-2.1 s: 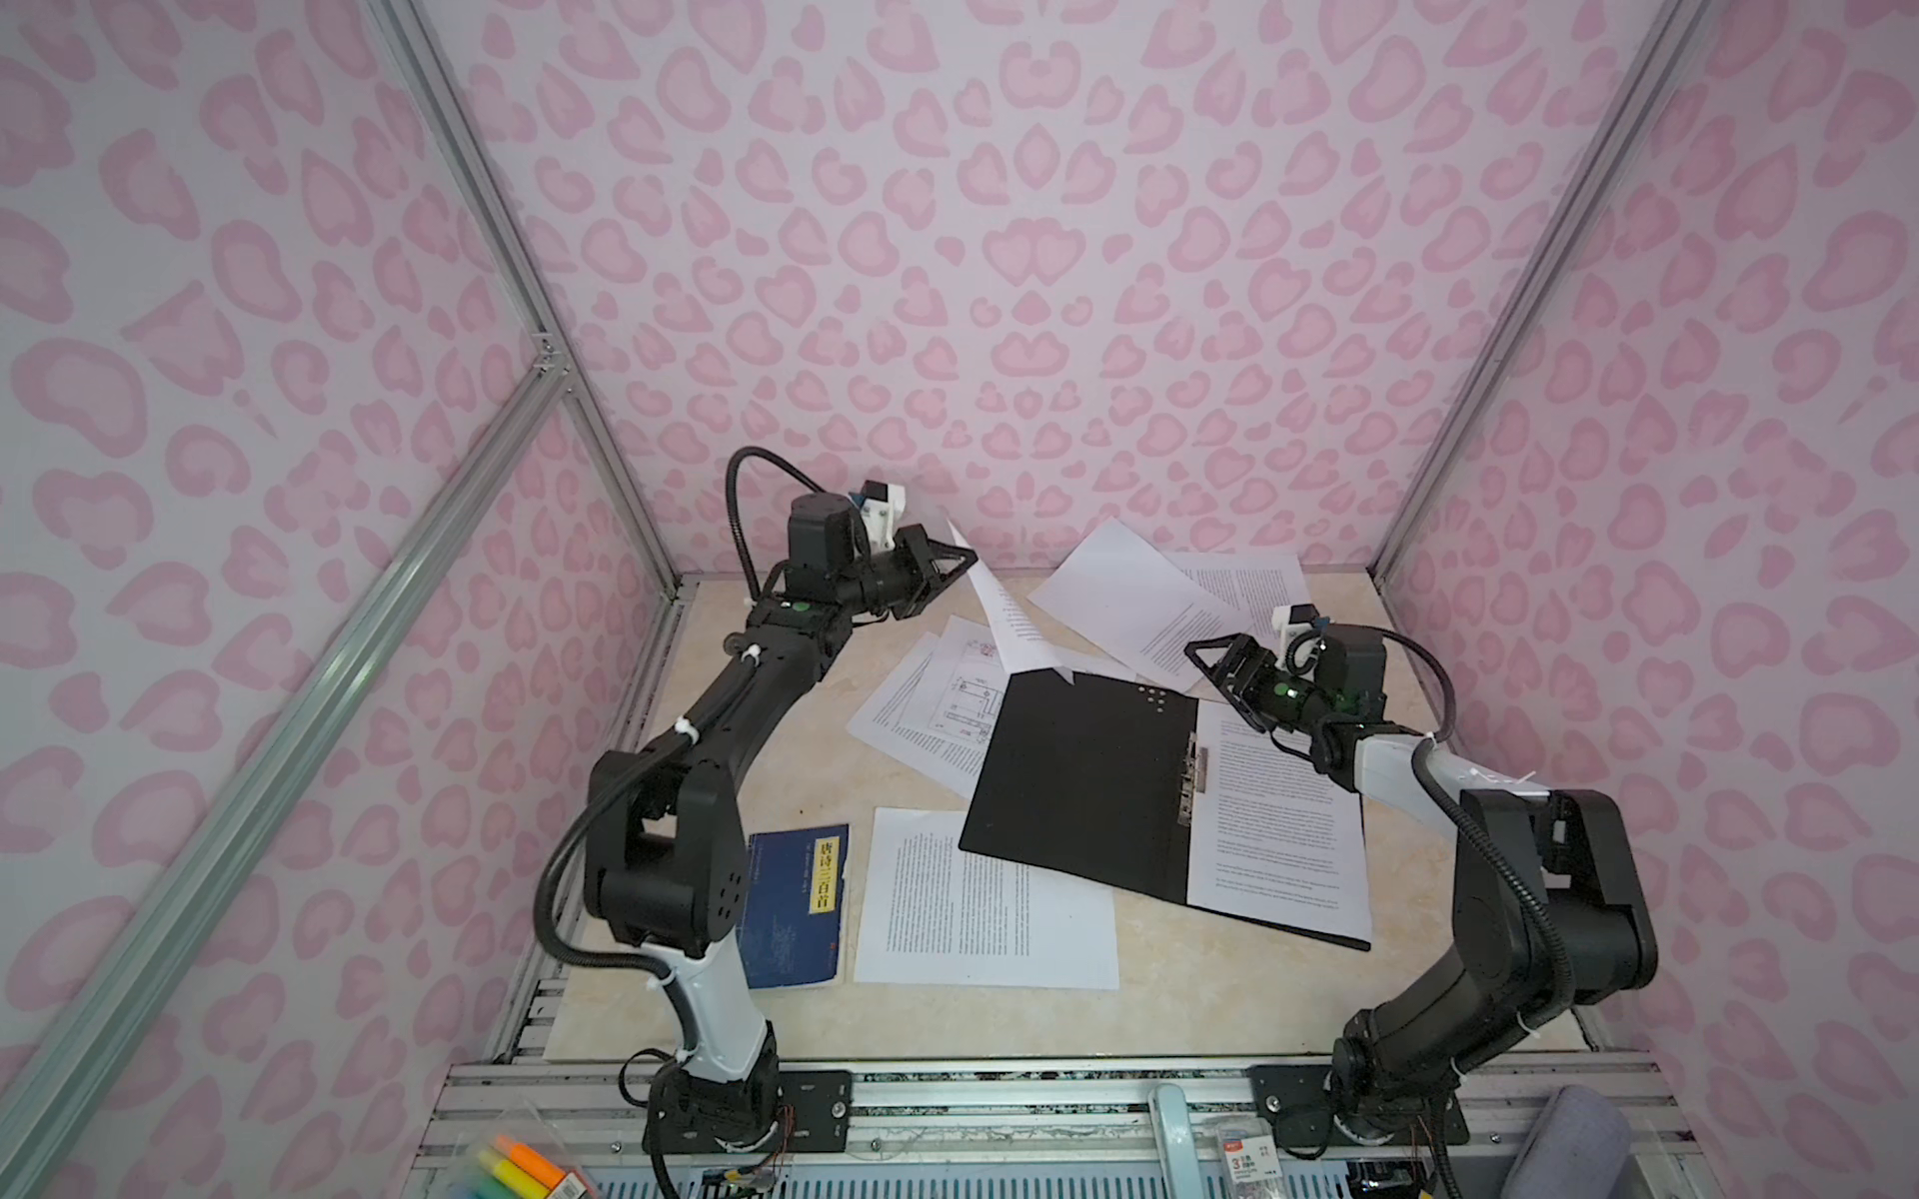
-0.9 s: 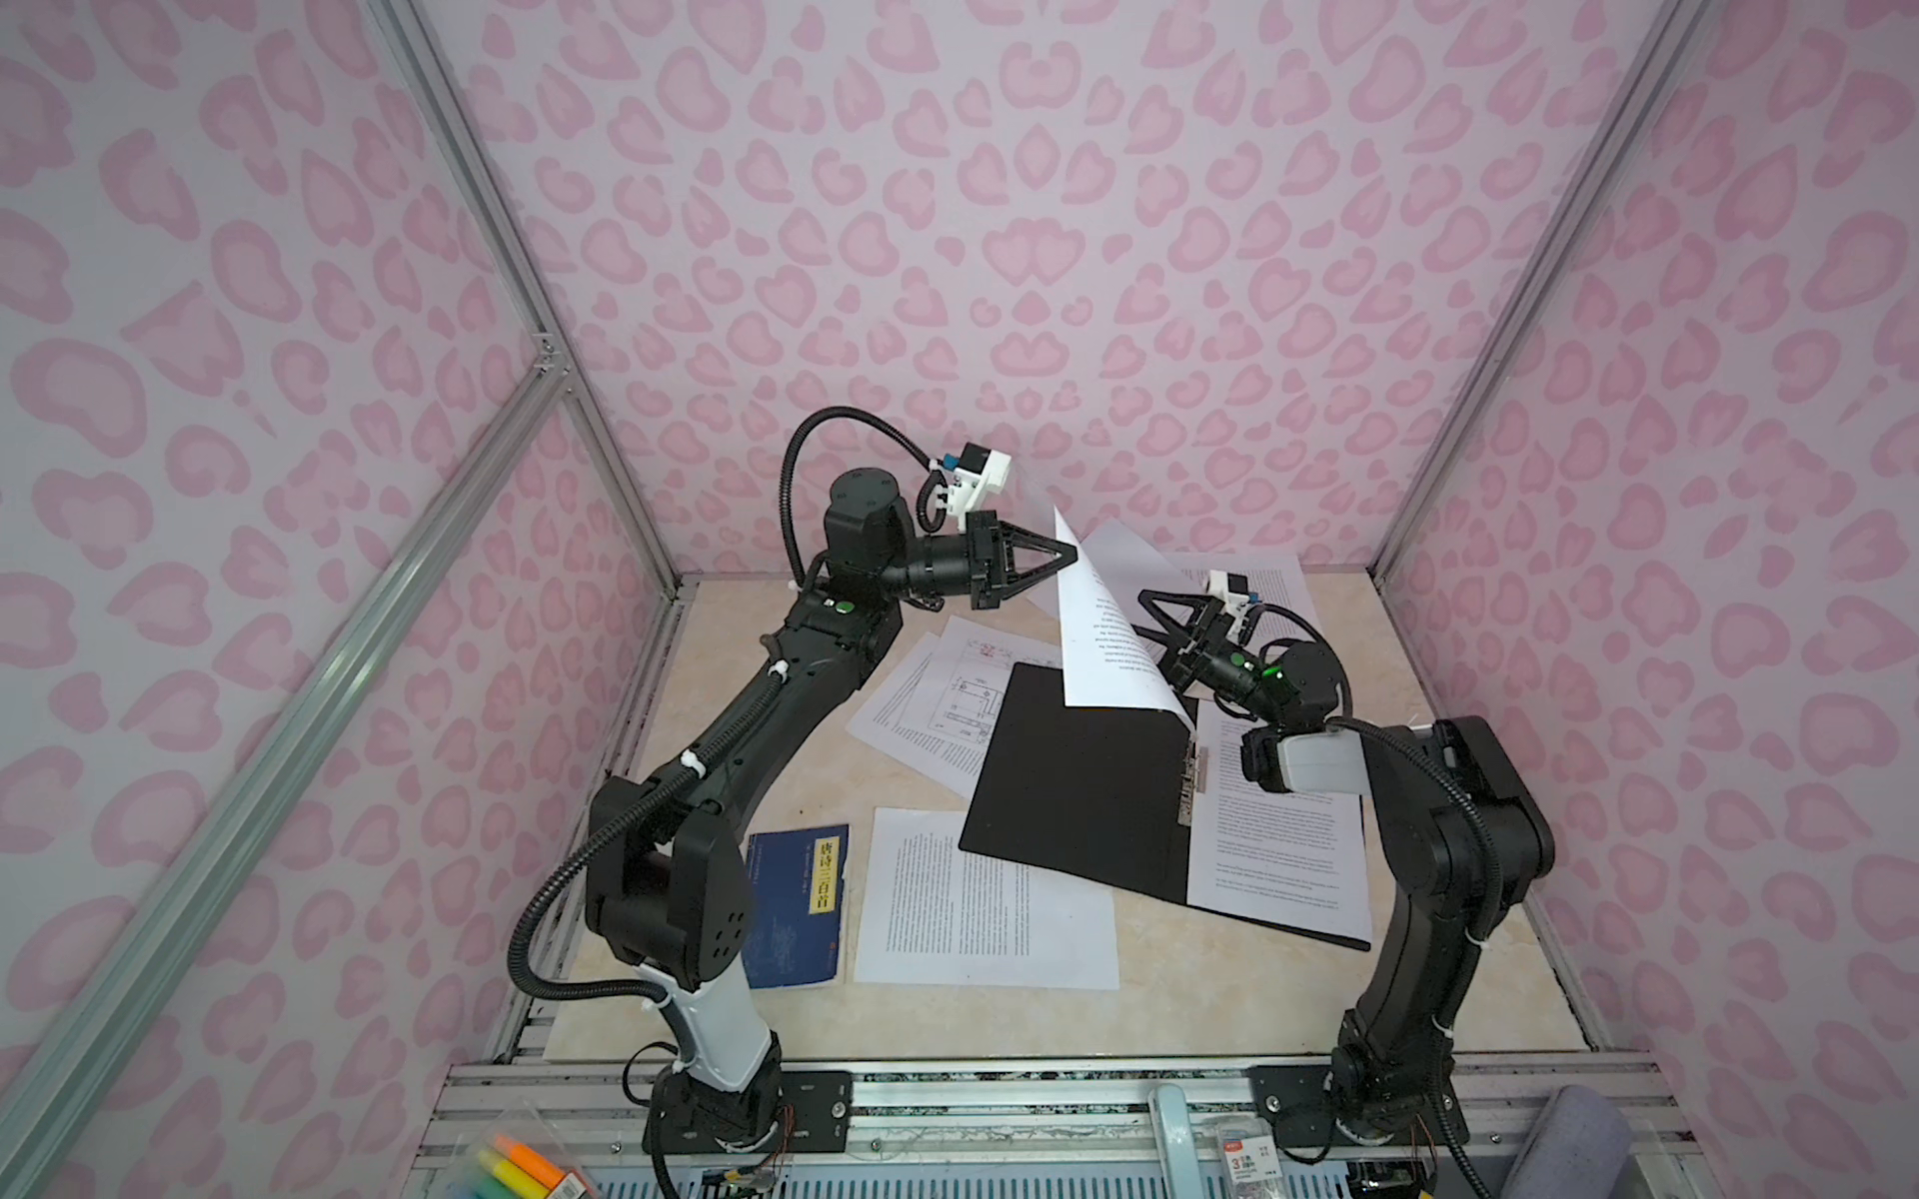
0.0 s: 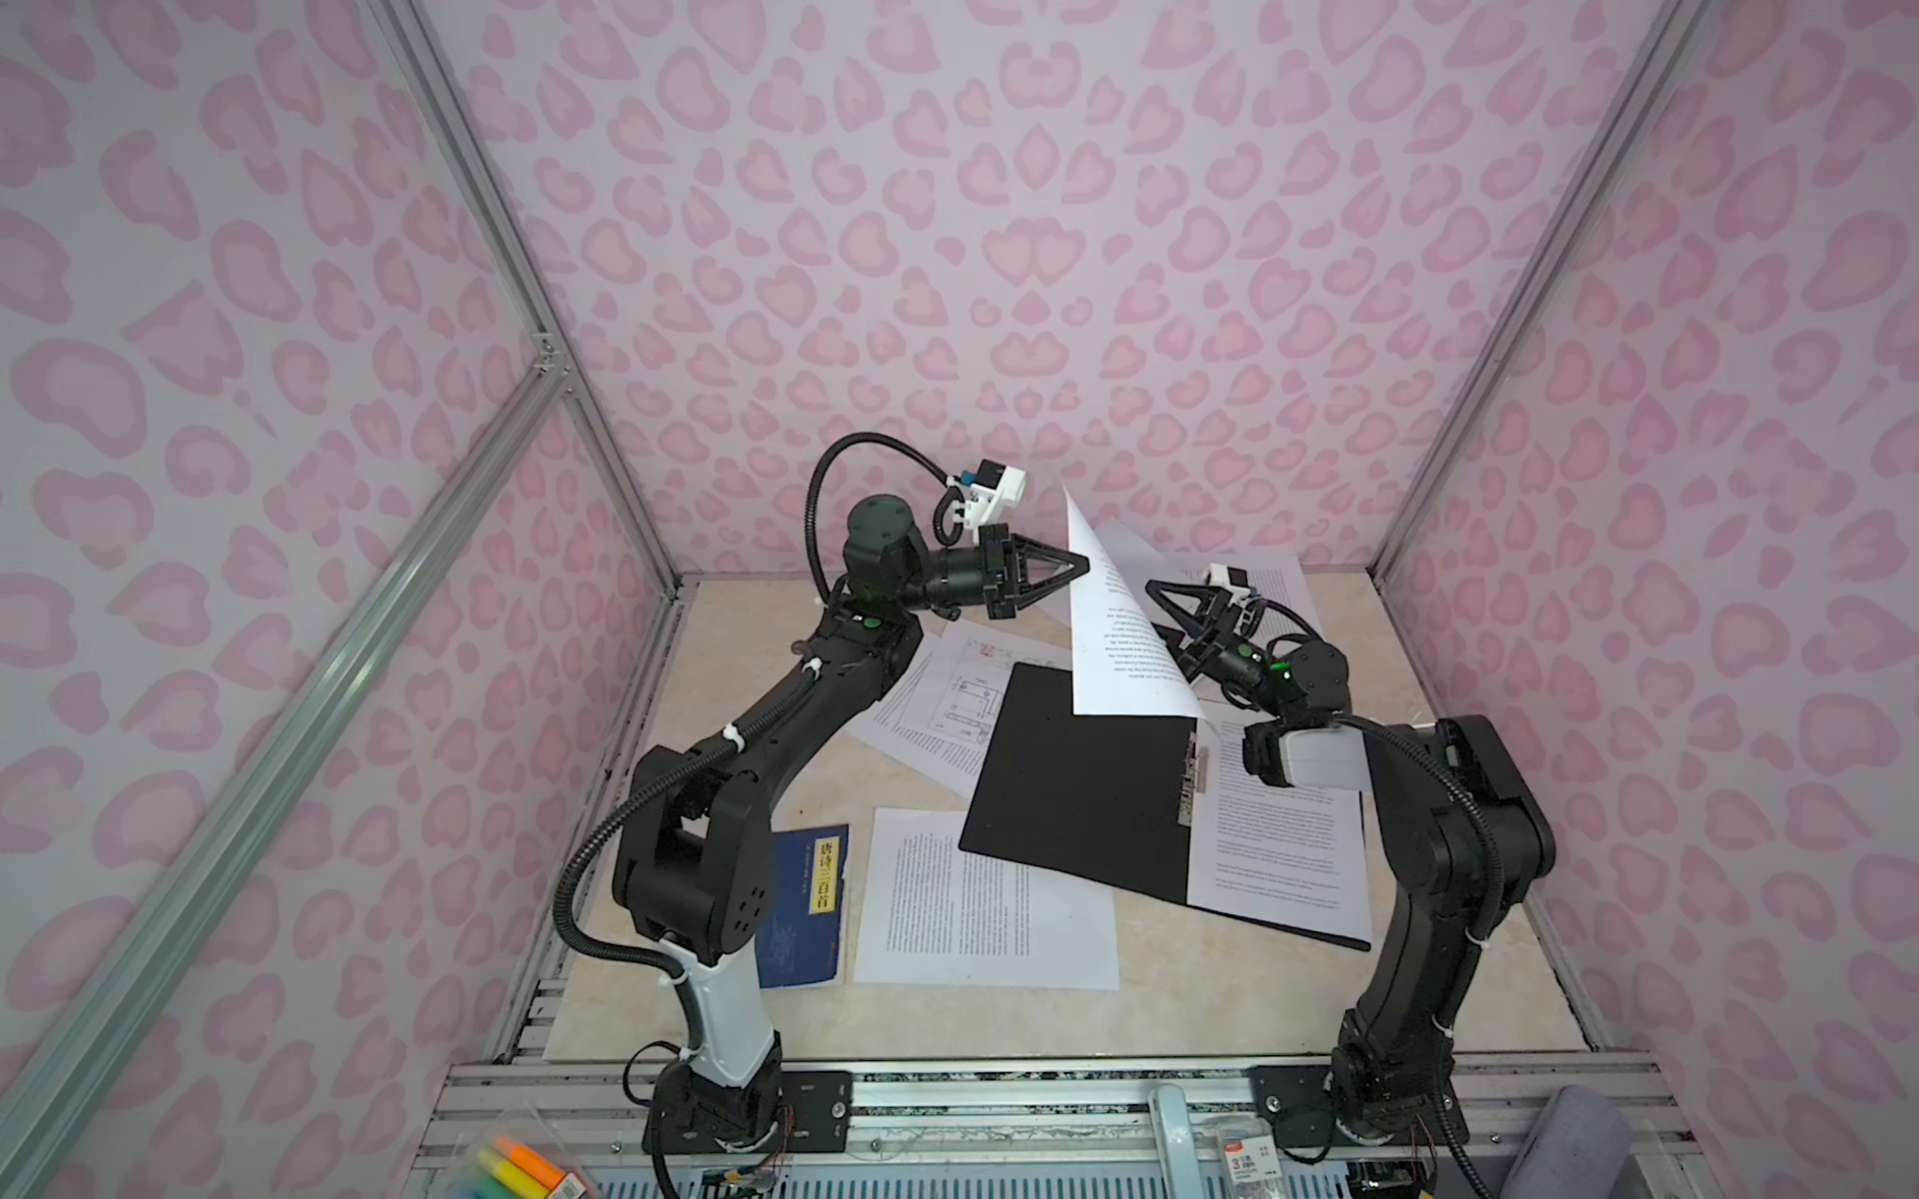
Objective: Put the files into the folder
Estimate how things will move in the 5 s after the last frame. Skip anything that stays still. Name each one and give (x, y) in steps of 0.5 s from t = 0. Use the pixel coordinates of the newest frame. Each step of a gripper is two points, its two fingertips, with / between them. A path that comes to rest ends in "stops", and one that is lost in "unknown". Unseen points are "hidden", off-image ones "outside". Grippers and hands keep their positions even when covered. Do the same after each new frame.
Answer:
white sheet with full-page text: (1116, 623) (1088, 620) (1078, 627) (1071, 641) (1167, 654) (1255, 774) (1275, 805) stops
robot's left gripper: (1086, 566)/(1086, 564) (1030, 592)/(1031, 591) (1014, 609)/(1014, 608) (1004, 623)/(1004, 622) (937, 676)/(974, 644) (930, 774)/(981, 765) (931, 800)/(985, 799) (932, 799)/(985, 798) (933, 800)/(986, 798) (932, 800)/(986, 798) (908, 793)/(966, 786)
robot's right gripper: (1150, 584)/(1126, 617) (1146, 597)/(1129, 620) (1138, 608)/(1129, 621) (1129, 621)/(1126, 626) (1190, 620)/(1190, 621) (1323, 766)/(1324, 767) (1344, 789)/(1346, 789) (1327, 781)/(1328, 782) (1317, 789)/(1318, 790) (1312, 796)/(1321, 803) (1315, 774)/(1372, 820)

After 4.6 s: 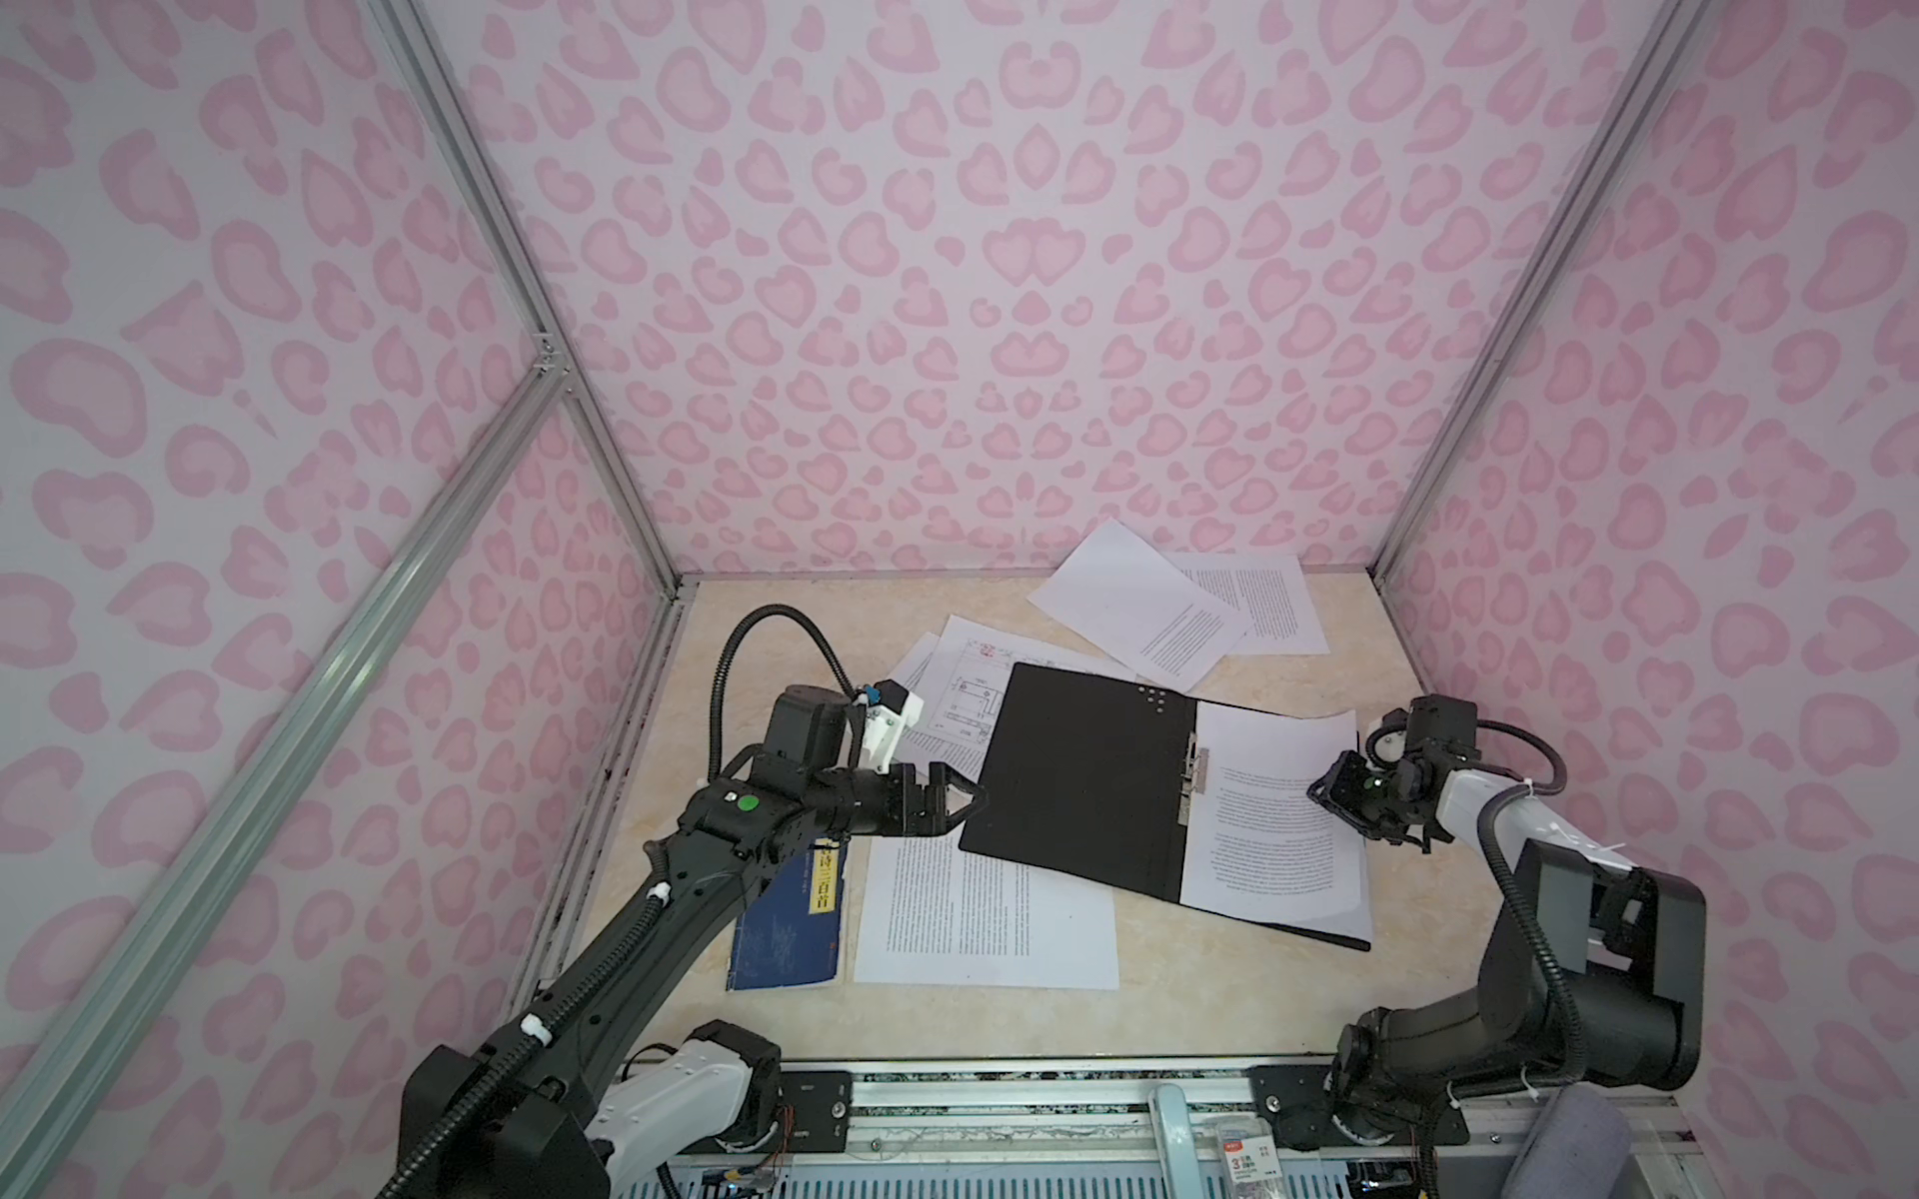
white sheet with short text block: (1140, 605) (1140, 605) (1140, 605) (1140, 605) (1140, 605) (1140, 605) (1140, 605) (1140, 605) (1131, 603) (1120, 601) (1069, 639)
robot's left gripper: (931, 800)/(985, 797) (900, 793)/(958, 780) (906, 772)/(958, 734) (930, 754)/(977, 714) (926, 746)/(968, 705) (926, 749)/(965, 707) (923, 747)/(962, 704) (923, 746)/(961, 704) (923, 745)/(961, 702) (919, 714)/(959, 674) (901, 628)/(944, 600)
robot's right gripper: (1310, 791)/(1331, 806) (1330, 759)/(1389, 806) (1279, 677)/(1324, 713) (1197, 649)/(1227, 683) (1175, 653)/(1197, 690) (1171, 656)/(1184, 688) (1163, 665)/(1174, 697) (1163, 672)/(1174, 704) (1171, 670)/(1175, 686) (1168, 621)/(1168, 622) (1104, 579)/(1104, 579)

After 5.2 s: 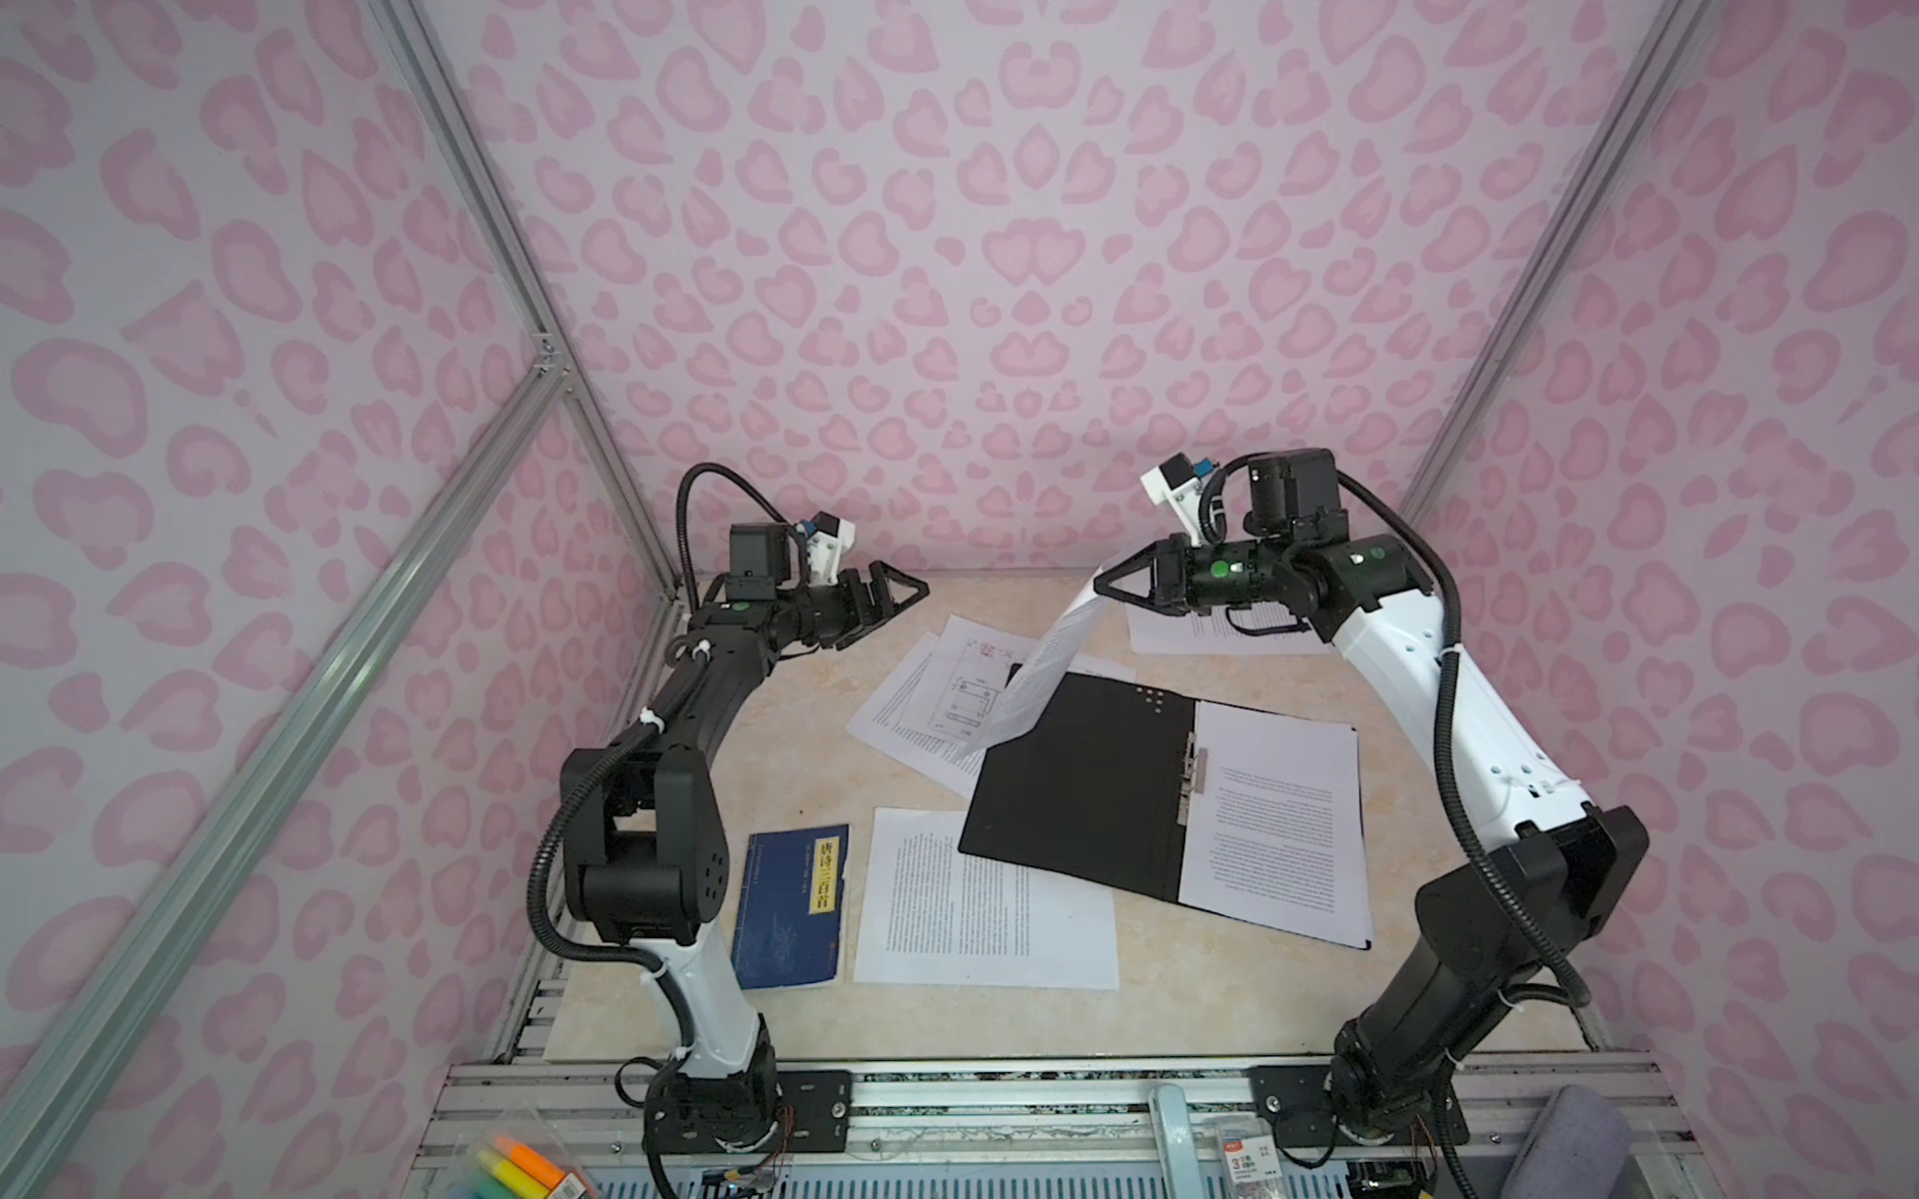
white sheet with short text block: (1037, 665) (1018, 676) (999, 687) (980, 698) (1016, 755) (1016, 755) (1016, 755) (1013, 752) stops
robot's left gripper: (891, 613)/(928, 589) (953, 592)/(962, 588) (930, 595)/(931, 589) (908, 644)/(927, 617) (931, 683)/(964, 657) (940, 726)/(978, 695) (939, 756)/(982, 721) stops
robot's right gripper: (1094, 584)/(1095, 585) (1078, 575)/(1078, 575) (978, 571)/(978, 571) (1108, 671)/(1108, 671) (1126, 707)/(1133, 706) (1139, 710)/(1175, 715) (1087, 736)/(1122, 753) (1079, 747)/(1113, 770) (1043, 738)/(1070, 767) (1026, 741)/(1045, 777) (1059, 752)/(1065, 764)

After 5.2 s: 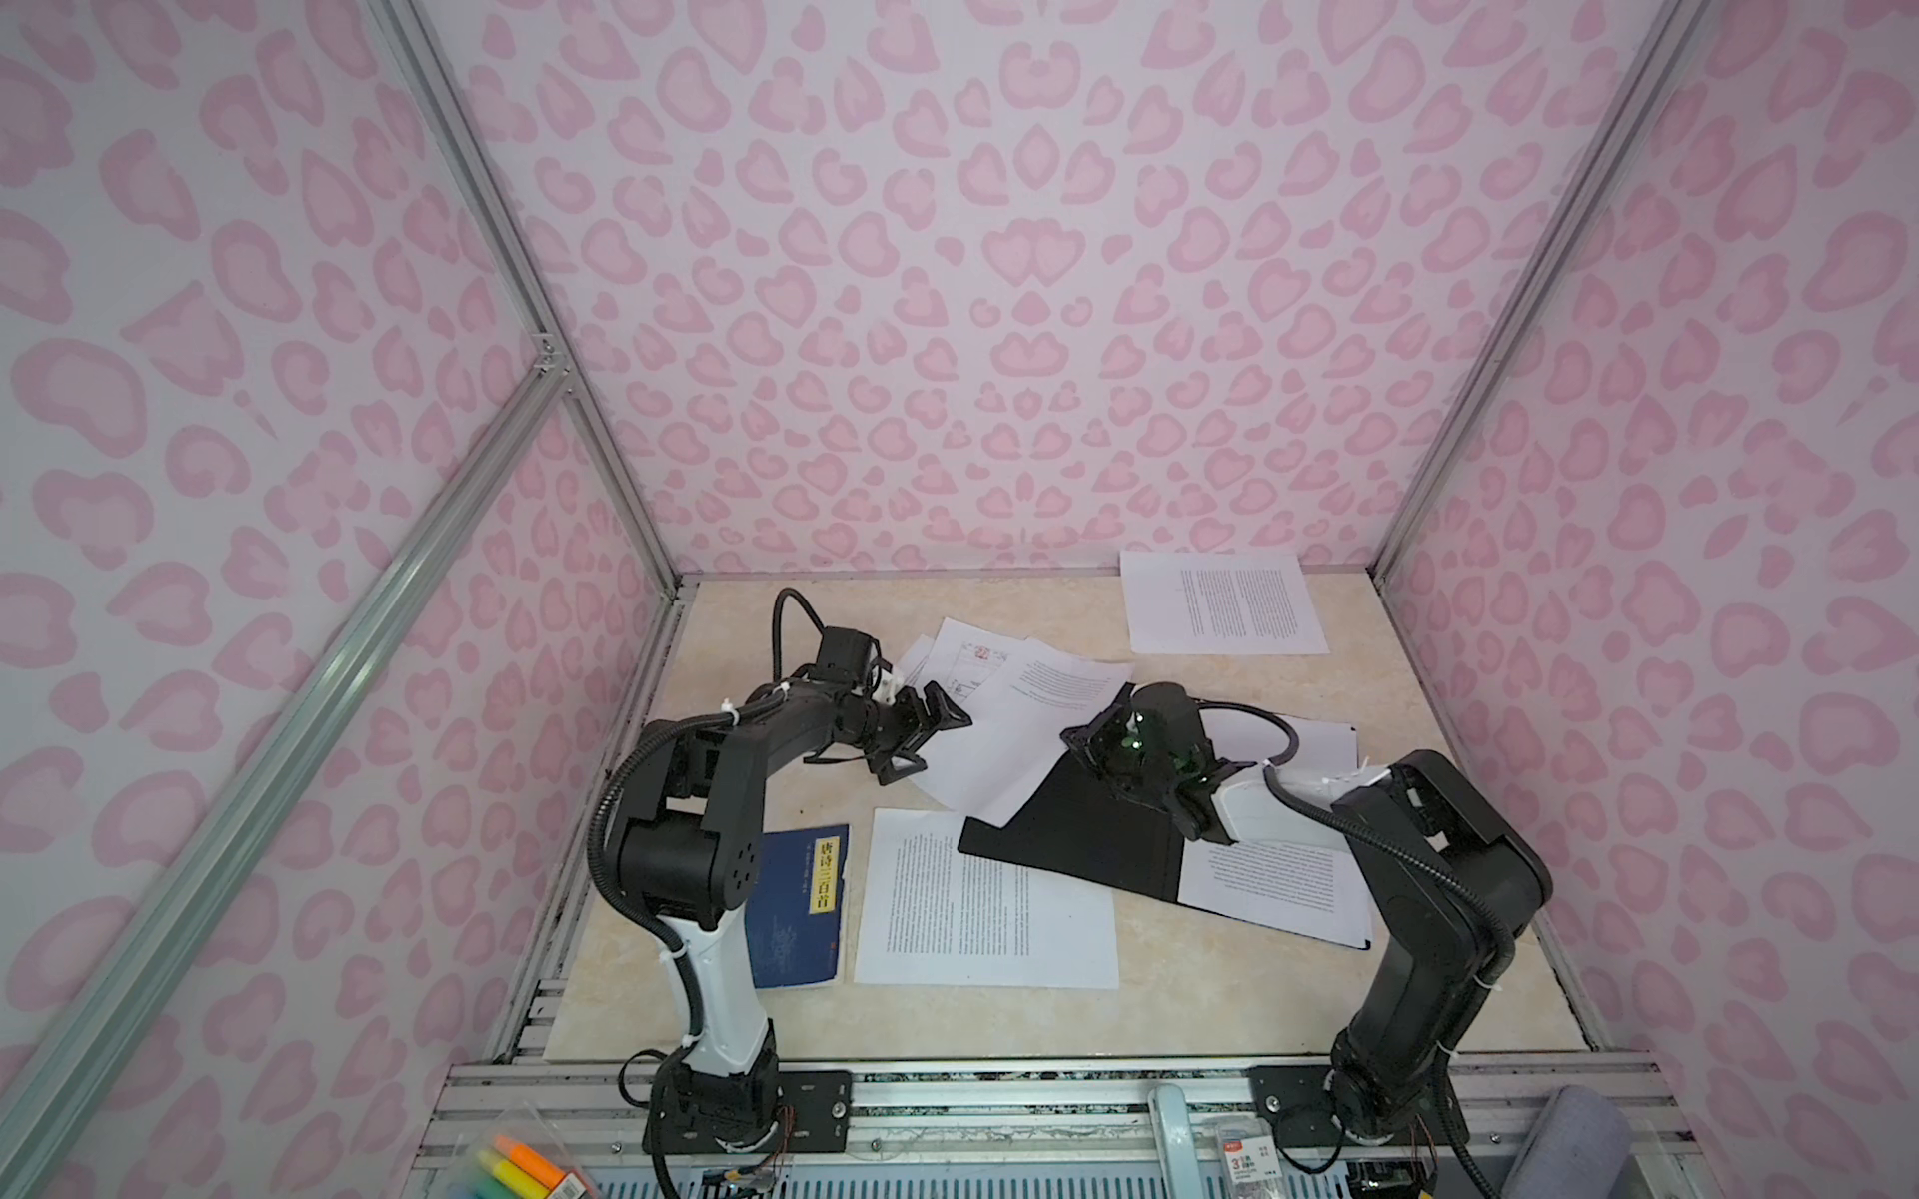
white sheet with short text block: (1011, 731) (1139, 751) (1251, 773) (1290, 798) (1277, 805) stops
robot's left gripper: (928, 762)/(971, 721) (940, 687)/(986, 664) (935, 764)/(983, 757) (942, 767)/(991, 764) (945, 772)/(993, 768) stops
robot's right gripper: (1065, 731)/(1066, 732) (1143, 652)/(1144, 652) (1321, 750)/(1321, 750) (1350, 772)/(1351, 773) (1337, 784)/(1339, 784) (1324, 788)/(1326, 789) (1320, 793)/(1322, 794) (1316, 793)/(1321, 795) (1326, 797)/(1327, 798) (1332, 807)/(1333, 807) (1338, 808)/(1339, 808)

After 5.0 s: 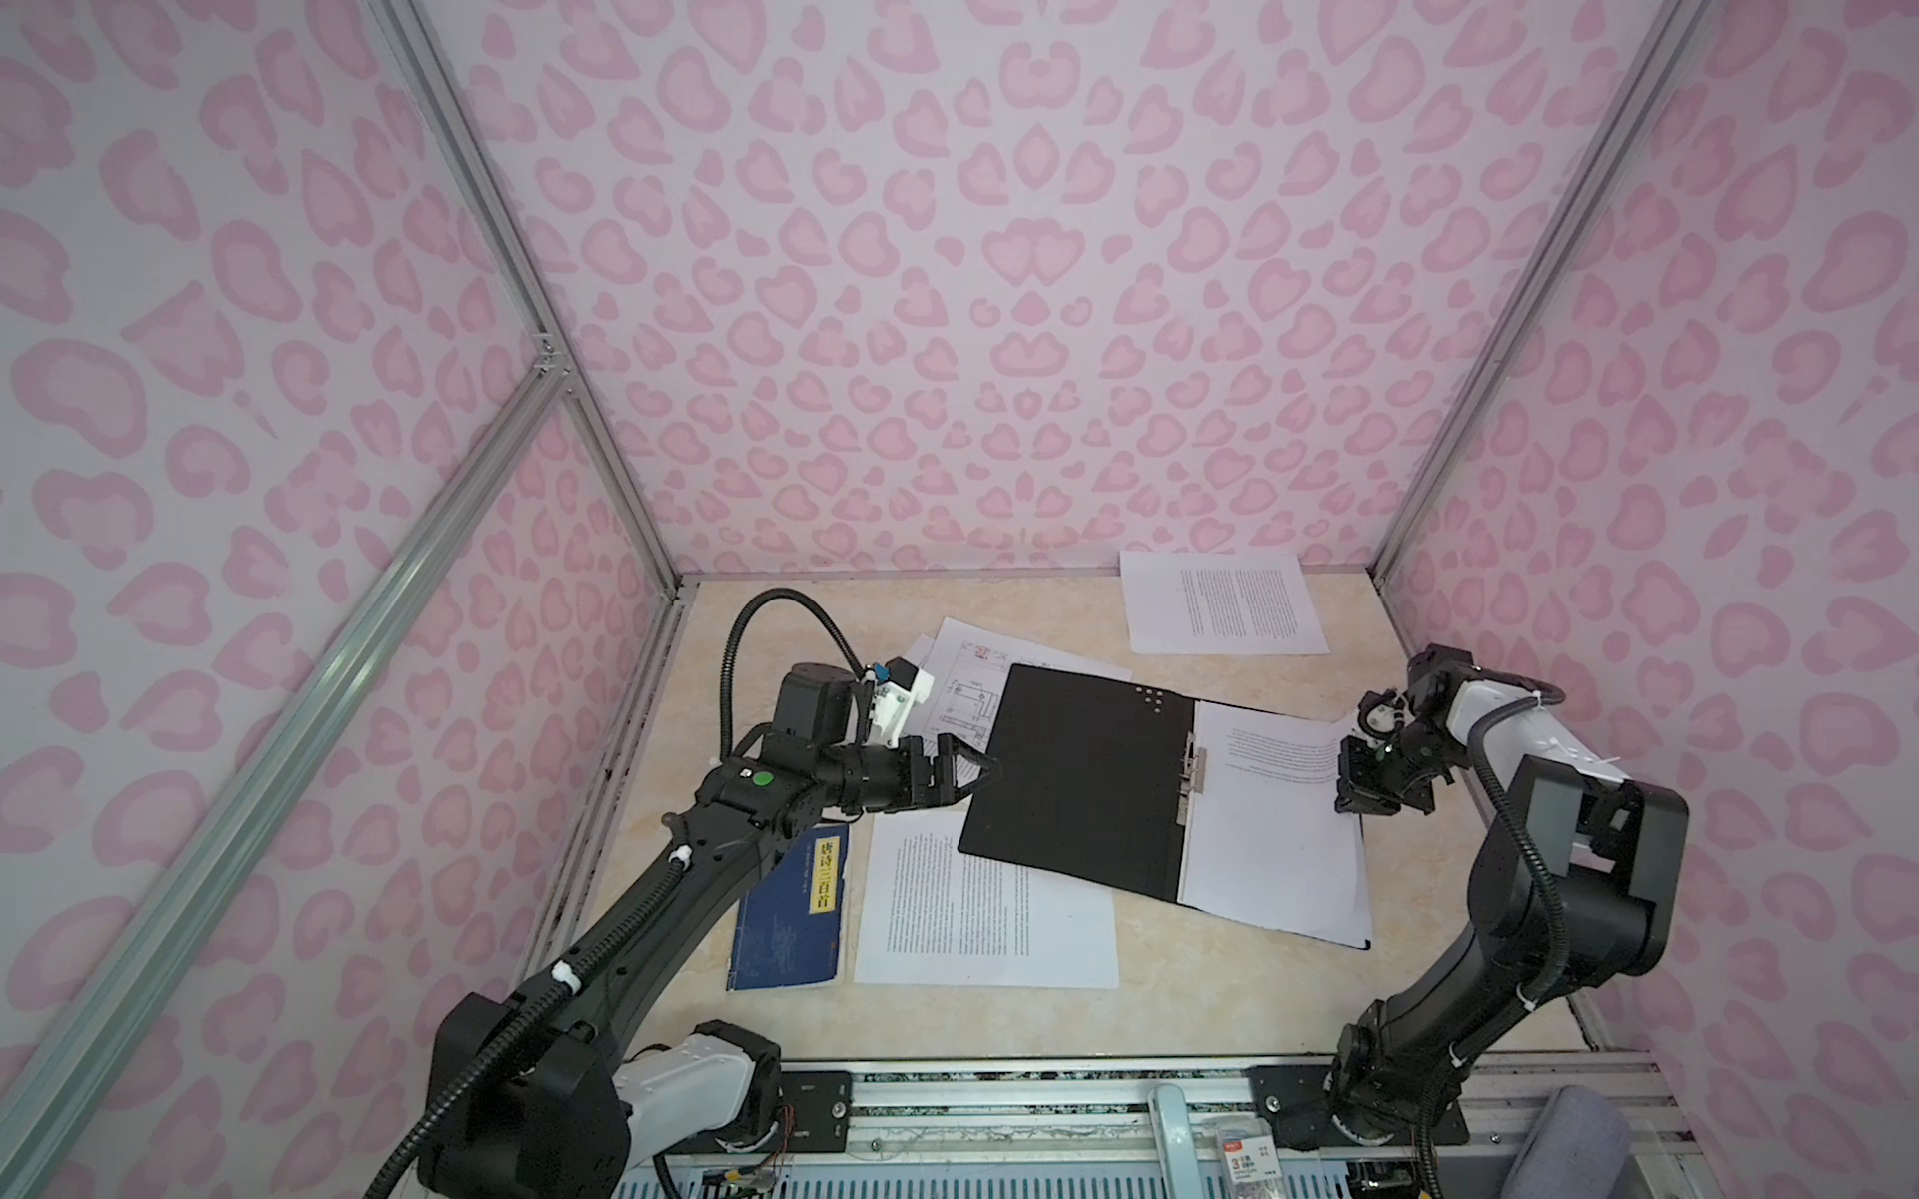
white sheet with printed paragraphs: (1223, 602) (1223, 602) (1223, 602) (1223, 602) (1223, 602) (1223, 602) (1213, 598) (1184, 594) (1137, 589) (1114, 582) (1109, 594)
robot's right gripper: (1338, 808)/(1339, 808) (1330, 805)/(1332, 805) (1320, 803)/(1346, 813) (1338, 737)/(1417, 762) (1351, 668)/(1399, 722) (1291, 616)/(1316, 663) (1289, 610)/(1309, 655) (1235, 579)/(1247, 624) (1185, 563)/(1188, 608) (1164, 545)/(1162, 585) (1161, 589)/(1161, 590)

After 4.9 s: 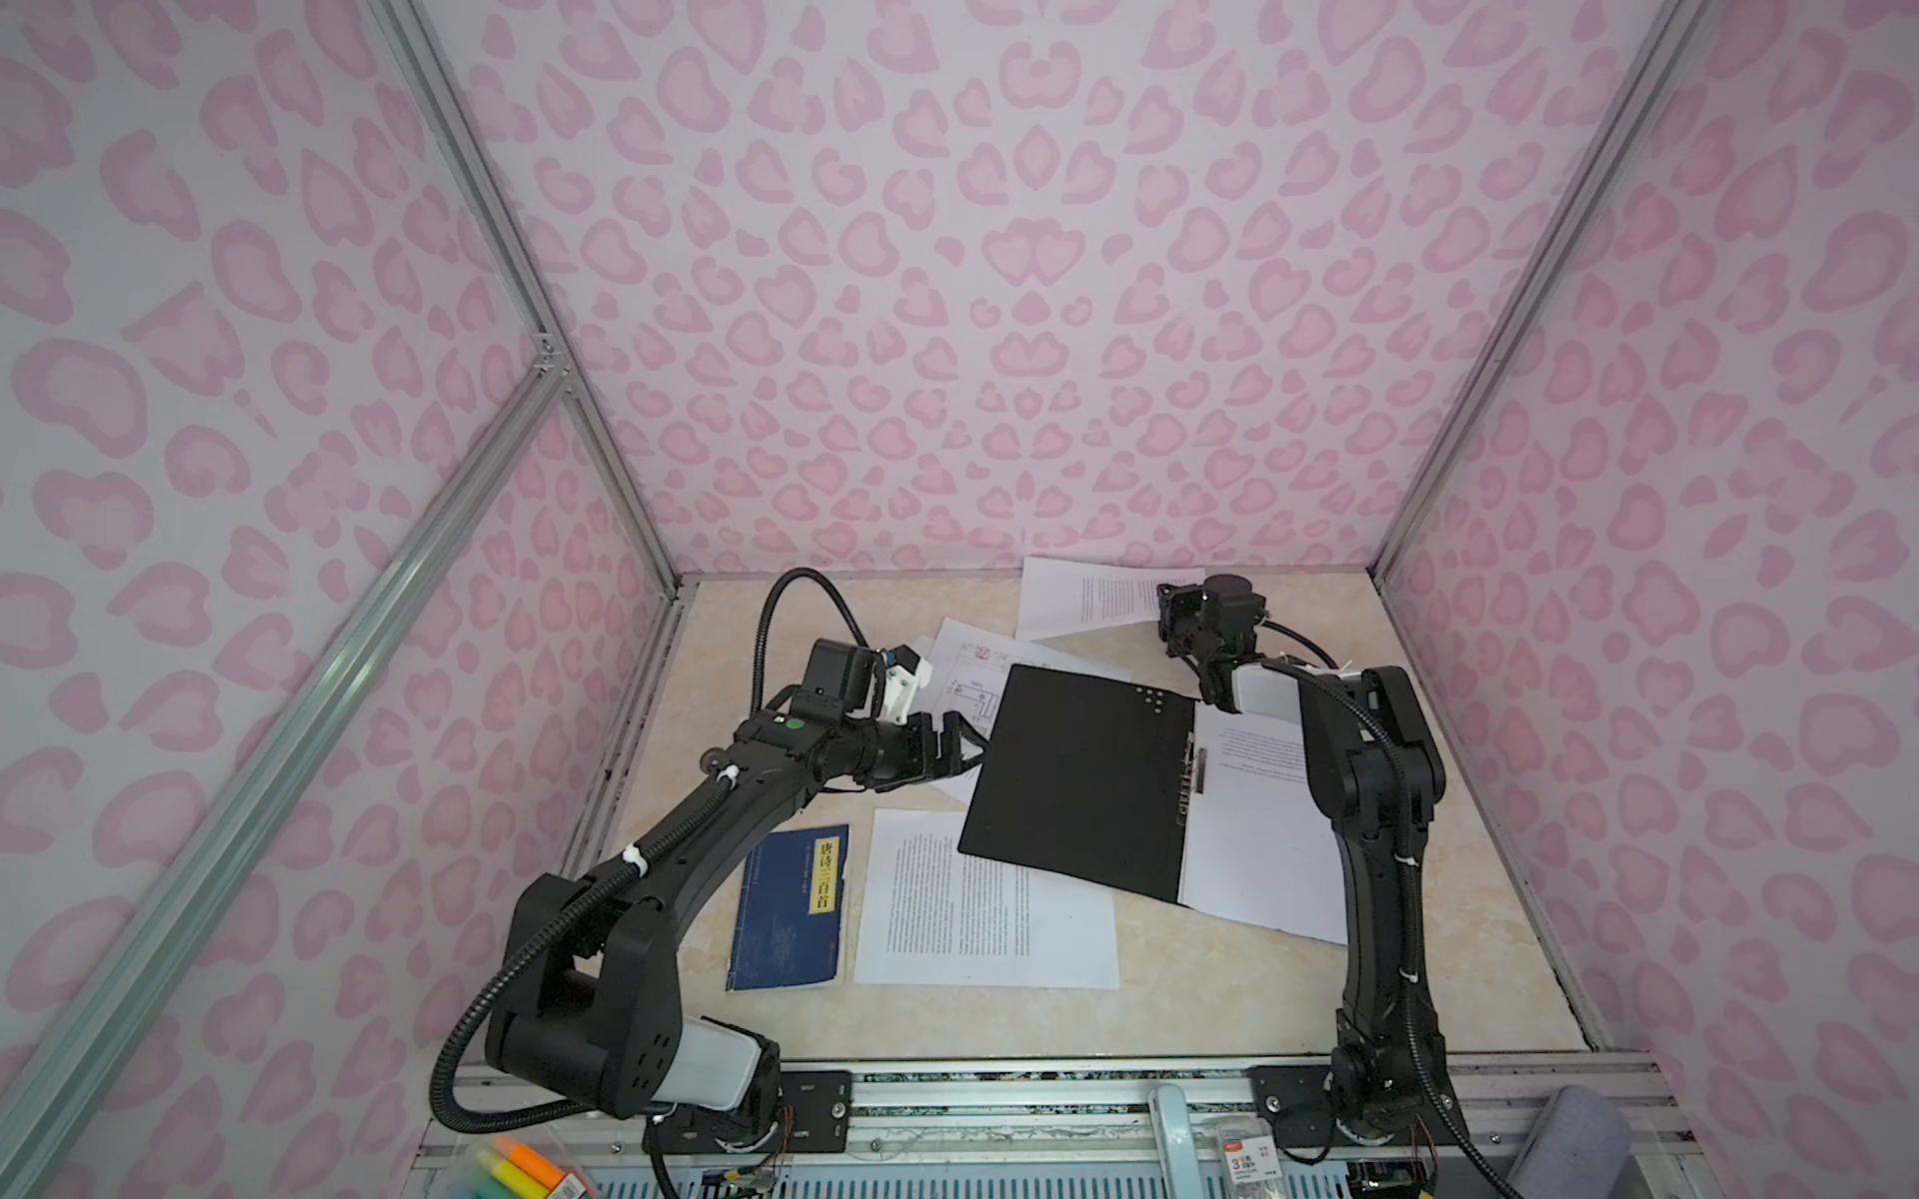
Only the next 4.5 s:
white sheet with printed paragraphs: (1109, 597) (1097, 586) (1103, 626) (1118, 684) (1131, 734) (1162, 784) (1171, 778) (1175, 782) (1191, 785) (1198, 785)
robot's left gripper: (937, 765)/(991, 751) (930, 732)/(983, 714) (935, 690)/(985, 666) (956, 713)/(1009, 695) (987, 716)/(1041, 701) (1065, 787)/(1119, 781) (1090, 814)/(1143, 804) stops
robot's right gripper: (1161, 583)/(1161, 597) (1133, 518)/(1133, 519) (1101, 598)/(1101, 599) (1152, 632)/(1152, 633) (1170, 684)/(1171, 685) (1217, 735)/(1219, 736) (1208, 709)/(1210, 710) (1204, 734)/(1221, 751) (1216, 707)/(1240, 748) (1241, 693)/(1261, 742)

